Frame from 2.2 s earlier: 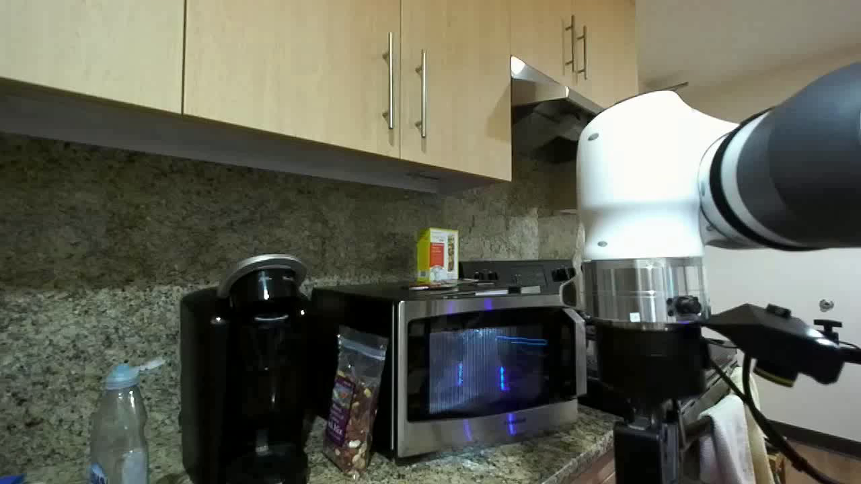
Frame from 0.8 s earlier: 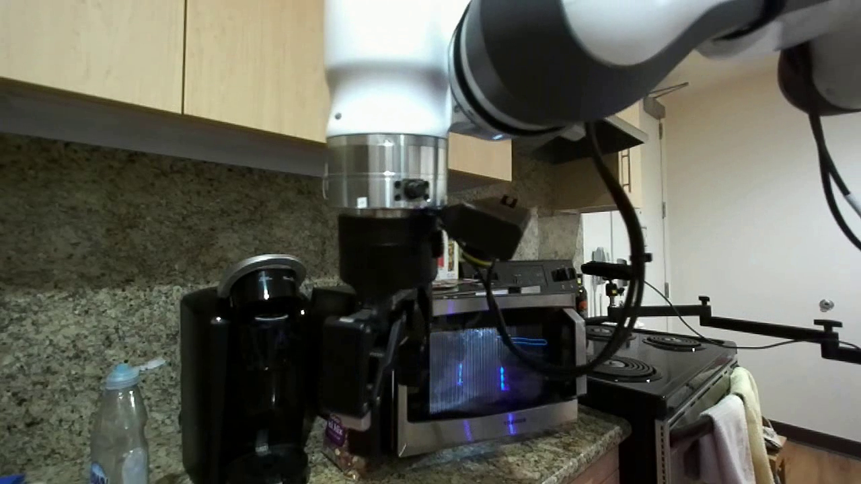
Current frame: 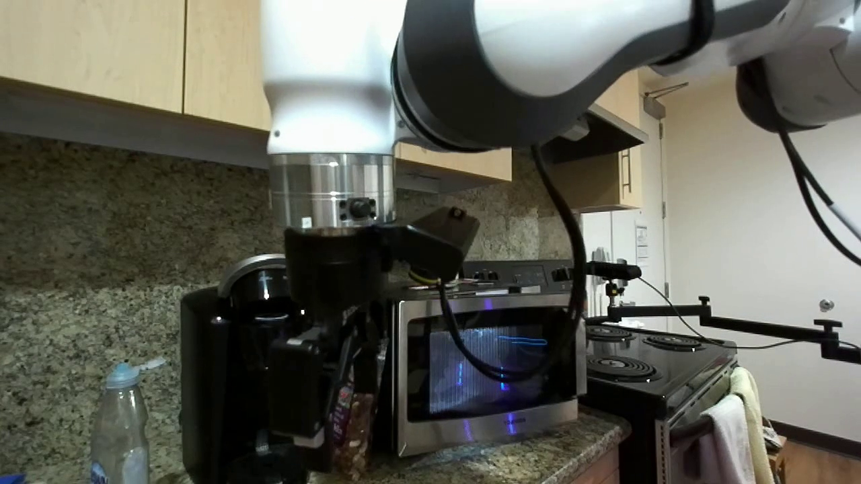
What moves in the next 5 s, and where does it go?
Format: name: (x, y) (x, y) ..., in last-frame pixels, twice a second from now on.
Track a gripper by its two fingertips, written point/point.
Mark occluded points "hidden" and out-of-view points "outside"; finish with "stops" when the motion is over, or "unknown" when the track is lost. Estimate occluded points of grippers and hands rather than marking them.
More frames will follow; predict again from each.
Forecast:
gripper: (366, 392)/(320, 461) (278, 368)/(245, 418) (256, 406)/(218, 454) (252, 437)/outside outside outside outside outside (273, 455)/outside (282, 431)/outside outside

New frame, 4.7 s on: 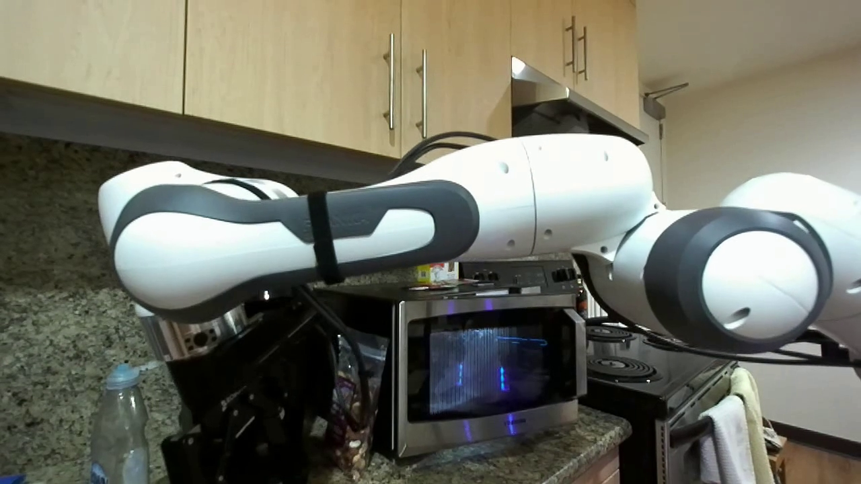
gripper: (281, 440)/outside outside outside outside (243, 479)/outside (252, 481)/outside outside outside outside outside (156, 411)/(148, 416)

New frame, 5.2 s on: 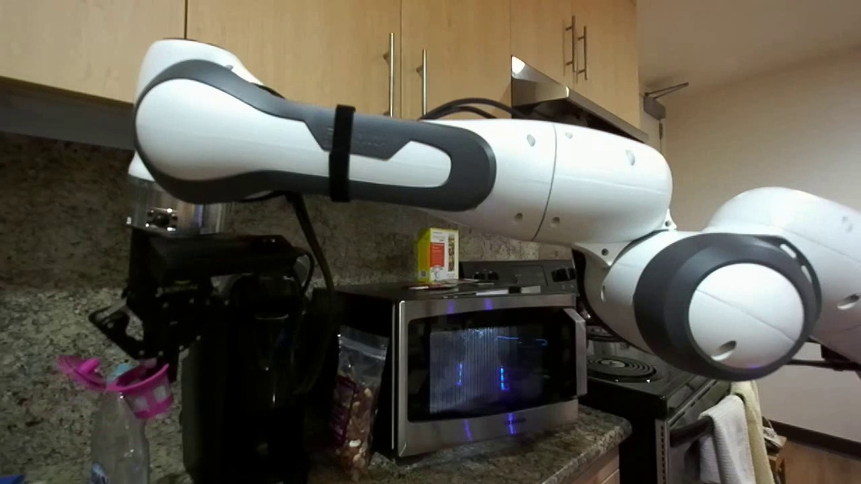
pink reusable coffee pod: (126, 386) (133, 358) (133, 359) (131, 371) (114, 385) (111, 395) (145, 398) hidden hidden hidden hidden
gripper: (168, 379)/(160, 381) (173, 352)/(165, 353) (174, 354)/(166, 355) (176, 366)/(168, 367) (145, 392)/(136, 393) (148, 392)/(139, 393) (189, 392)/(181, 394) (205, 412)/(197, 415) (206, 416)/(198, 418) outside outside

